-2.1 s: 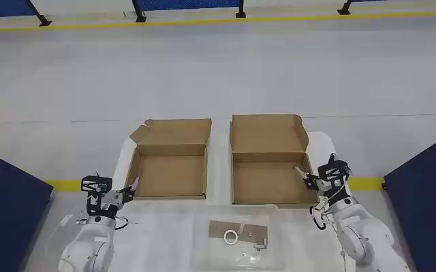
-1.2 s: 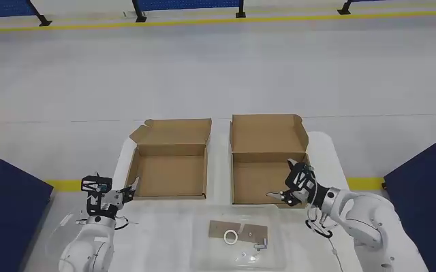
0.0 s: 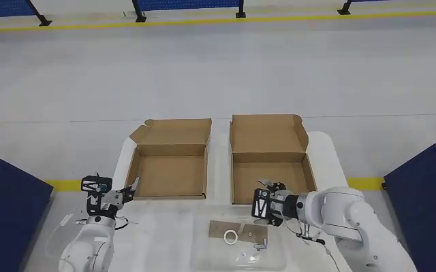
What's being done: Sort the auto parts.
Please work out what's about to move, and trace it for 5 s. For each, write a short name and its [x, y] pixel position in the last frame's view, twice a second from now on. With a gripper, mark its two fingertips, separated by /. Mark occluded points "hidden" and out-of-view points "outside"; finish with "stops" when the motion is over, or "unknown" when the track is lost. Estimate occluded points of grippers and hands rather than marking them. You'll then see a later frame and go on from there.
robot's right gripper: [255, 225]/[262, 179] [254, 232]/[259, 186] [257, 245]/[259, 199] [258, 249]/[258, 202] [262, 264]/[257, 216] [264, 264]/[259, 218] [261, 267]/[256, 221] [261, 271]/[257, 225] outside/[255, 229] [260, 269]/[258, 224] [258, 271]/[258, 226]

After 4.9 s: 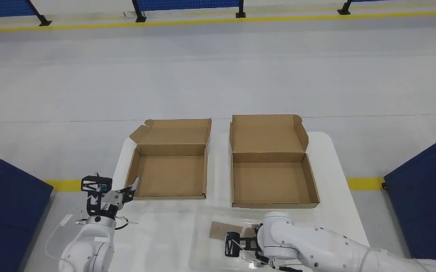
robot's right gripper: [259, 269]/[259, 224] [257, 271]/[257, 227] [258, 262]/[259, 235] [260, 259]/[259, 243] [259, 253]/[259, 246] [259, 249]/[259, 242] [263, 250]/[263, 243] [262, 251]/[261, 244] [261, 255]/[261, 237] [263, 261]/[262, 236] [263, 252]/[263, 245]

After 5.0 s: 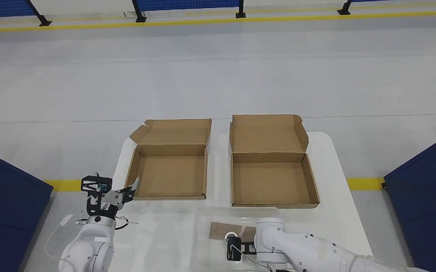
T-shaped metal part: hidden hidden hidden hidden hidden [253, 227] [254, 226] [257, 214] [259, 207] [268, 197] [274, 192]
robot's right gripper: [263, 252]/[263, 245] [262, 248]/[262, 242] [260, 240]/[261, 234] [260, 239]/[261, 233] [251, 231]/[252, 226] [254, 232]/[254, 226] [252, 232]/[252, 227] [262, 214]/[259, 210] [264, 204]/[260, 201] [281, 184]/[274, 183] [282, 184]/[273, 183]

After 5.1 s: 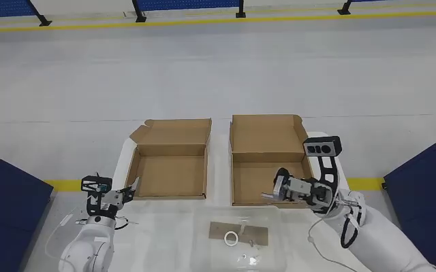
T-shaped metal part: [275, 191] [287, 183] [306, 165] [298, 160] [291, 163] [317, 163] [322, 165] [326, 167] [334, 165] [351, 161] [345, 162]
robot's right gripper: [286, 182]/[277, 182] [300, 170]/[288, 171] [319, 147]/[307, 151] [317, 141]/[305, 145] [291, 148]/[279, 152] [335, 144]/[321, 147] [292, 155]/[280, 158] [336, 152]/[320, 155] [338, 153]/[323, 157] [361, 140]/[347, 144] [349, 145]/[335, 149]

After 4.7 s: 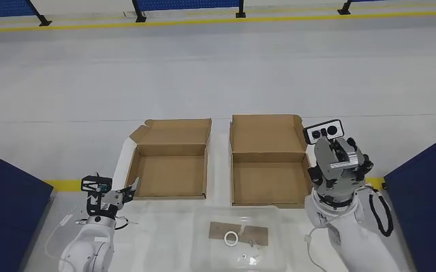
T-shaped metal part: [347, 162] [343, 163] [330, 165] [307, 175] [285, 186] [281, 185] [282, 182] [283, 179] [287, 174] stops
robot's right gripper: [352, 142]/[337, 146] [349, 145]/[334, 149] [339, 148]/[324, 152] [304, 158]/[292, 161] [284, 179]/[279, 180] [272, 178]/[271, 179] [281, 175]/[283, 175] [282, 173]/[284, 172] [285, 167]/[289, 167] [284, 170]/[288, 170] [286, 170]/[291, 170]

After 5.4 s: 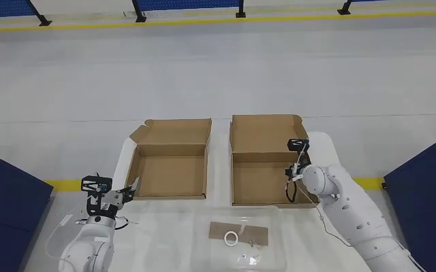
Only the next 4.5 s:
robot's right gripper: [287, 170]/[291, 170] [288, 173]/[293, 173] [286, 176]/[291, 176] [283, 177]/[293, 177] [279, 174]/[300, 173] [273, 171]/[308, 171] [262, 172]/[294, 161] [254, 186]/[279, 161] [253, 199]/[272, 167] [249, 218]/[265, 181]

